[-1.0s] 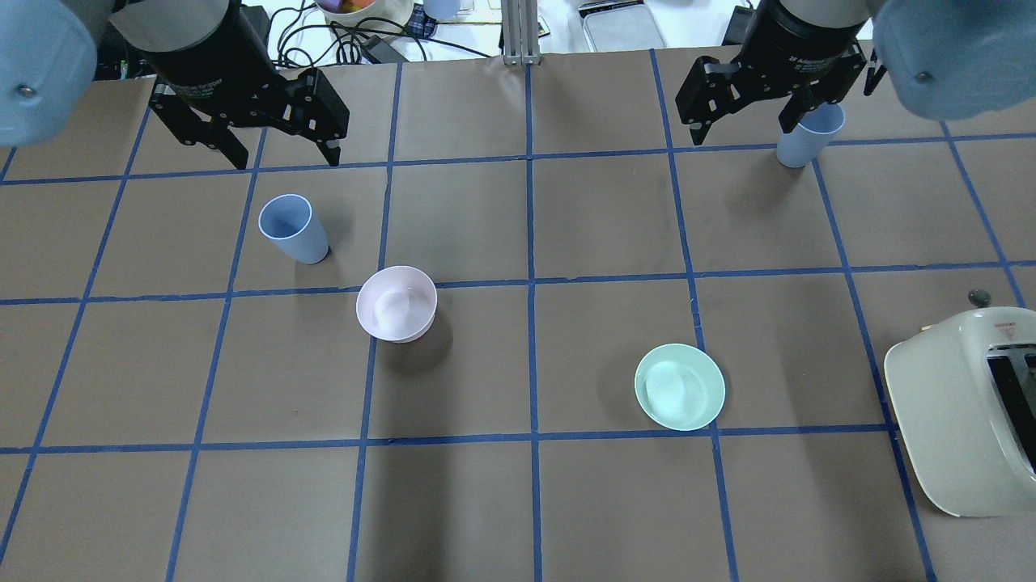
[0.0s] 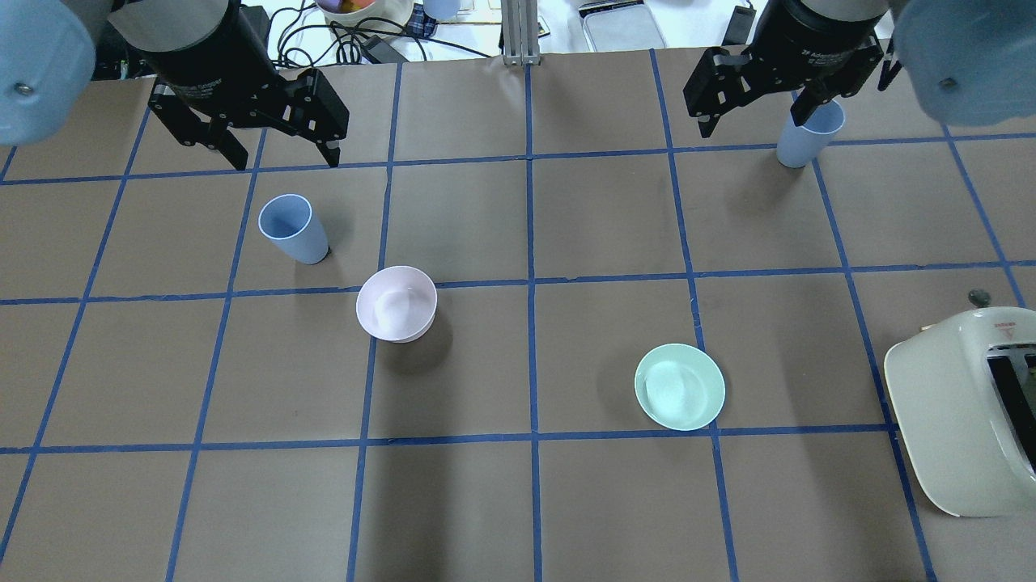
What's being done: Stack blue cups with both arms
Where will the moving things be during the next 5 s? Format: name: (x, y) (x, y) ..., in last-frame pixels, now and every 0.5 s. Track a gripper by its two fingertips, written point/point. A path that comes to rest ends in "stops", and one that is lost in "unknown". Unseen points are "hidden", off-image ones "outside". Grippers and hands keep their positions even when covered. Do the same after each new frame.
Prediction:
blue cup: (295, 228) (295, 228) (295, 228) (295, 228) (310, 219) (352, 210) (495, 244) (520, 291) (526, 315) stops
blue cup: (808, 131) (808, 131) (808, 131) (808, 131) (808, 131) (808, 131) (808, 131) (805, 131) (801, 131) (774, 113) (701, 115)
robot's left gripper: (249, 164)/(334, 160) (257, 168)/(338, 163) (270, 182)/(339, 180) (275, 206)/(330, 204) (304, 218)/(321, 217) (372, 190)/(375, 189) (515, 227)/(518, 227) (551, 298)/(554, 298) (529, 281)/(556, 276) (412, 208)/(488, 198) (302, 190)/(387, 180)
robot's right gripper: (706, 130)/(791, 120) (705, 138)/(790, 129) (704, 134)/(788, 125) (742, 123)/(821, 117) (819, 106)/(888, 101) (814, 116)/(875, 111) (822, 121)/(881, 118) (814, 128)/(869, 126) (822, 131)/(831, 130) (801, 110)/(804, 109) (708, 119)/(712, 119)

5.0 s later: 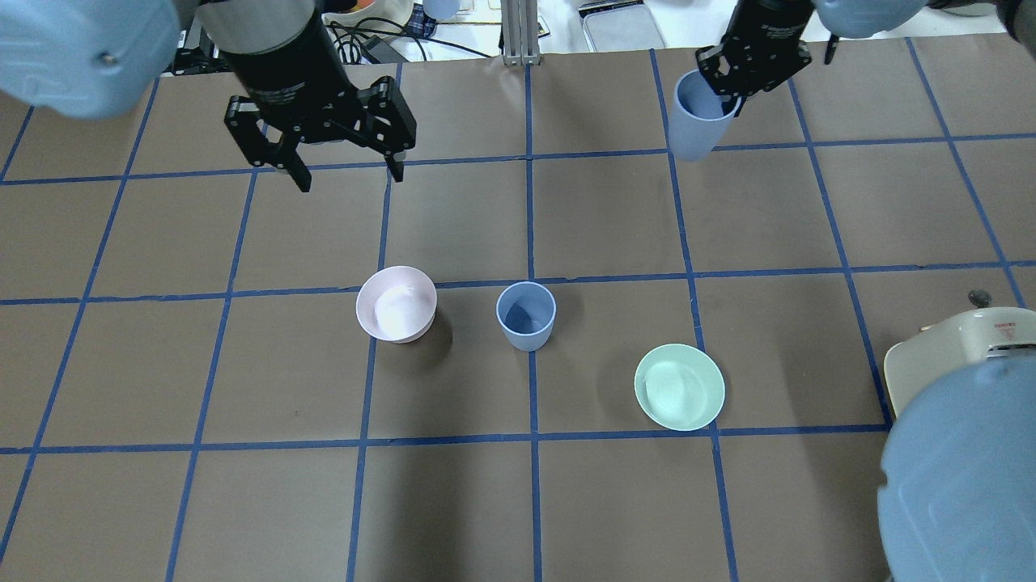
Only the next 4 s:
blue cup: (701, 115) (597, 183) (524, 272) (523, 286) (523, 288) (523, 299) stops
robot's left gripper: (302, 190)/(387, 180) (272, 194)/(356, 187) (264, 191)/(349, 186) stops
robot's right gripper: (708, 119)/(712, 119) (600, 213)/(603, 213) (557, 271)/(561, 271) (553, 287)/(556, 288) (551, 289)/(555, 289) (542, 254)/(579, 257) (650, 158)/(723, 153) (709, 140)/(791, 131) (708, 144)/(792, 134)

